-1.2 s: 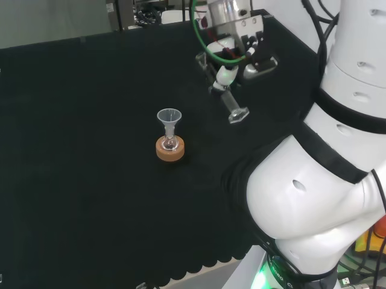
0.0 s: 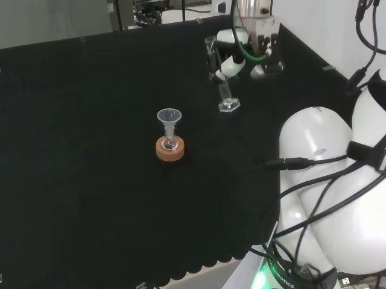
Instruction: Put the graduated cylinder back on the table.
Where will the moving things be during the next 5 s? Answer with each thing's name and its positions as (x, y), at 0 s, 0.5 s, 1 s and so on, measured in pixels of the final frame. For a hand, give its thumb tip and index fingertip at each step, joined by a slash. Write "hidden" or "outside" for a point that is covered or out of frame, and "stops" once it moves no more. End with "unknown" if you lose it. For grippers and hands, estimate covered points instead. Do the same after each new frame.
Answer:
clear glass graduated cylinder: (220, 75) (214, 77) (209, 80) (204, 82) (200, 85) (199, 88) (199, 90) (200, 90) (201, 89) stops
robot hand: (213, 79)/(210, 58) (208, 82)/(207, 62) (203, 84)/(203, 65) (199, 86)/(199, 68) (196, 88)/(195, 70) (194, 91)/(192, 73) (193, 93)/(192, 77) (195, 93)/(193, 76) (197, 91)/(193, 70) (199, 88)/(194, 64) (200, 87)/(194, 59)

